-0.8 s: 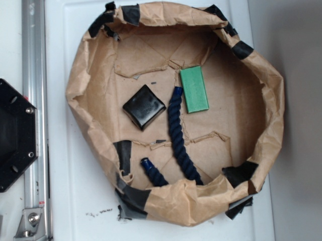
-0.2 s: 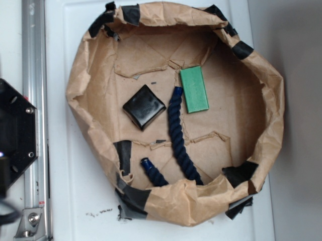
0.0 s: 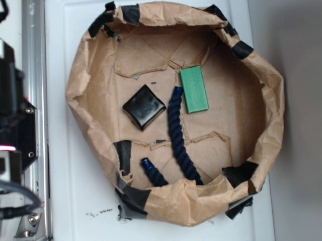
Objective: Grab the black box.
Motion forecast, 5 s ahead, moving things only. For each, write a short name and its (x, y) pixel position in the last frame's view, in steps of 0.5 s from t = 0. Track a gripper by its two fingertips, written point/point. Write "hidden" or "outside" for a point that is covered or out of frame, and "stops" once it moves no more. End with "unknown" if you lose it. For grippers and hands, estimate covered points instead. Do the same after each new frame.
black robot gripper: outside outside outside (101, 93)/(139, 64) (122, 90)/(158, 58) (118, 94)/(152, 63) (111, 100)/(142, 71) (104, 104)/(135, 75) (108, 110)/(139, 82) (124, 116)/(152, 90) (134, 116)/(155, 96)

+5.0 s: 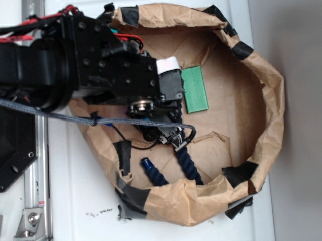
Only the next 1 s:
black robot gripper: (134, 116)/(155, 96) (131, 115)/(154, 94) (136, 110)/(163, 89)

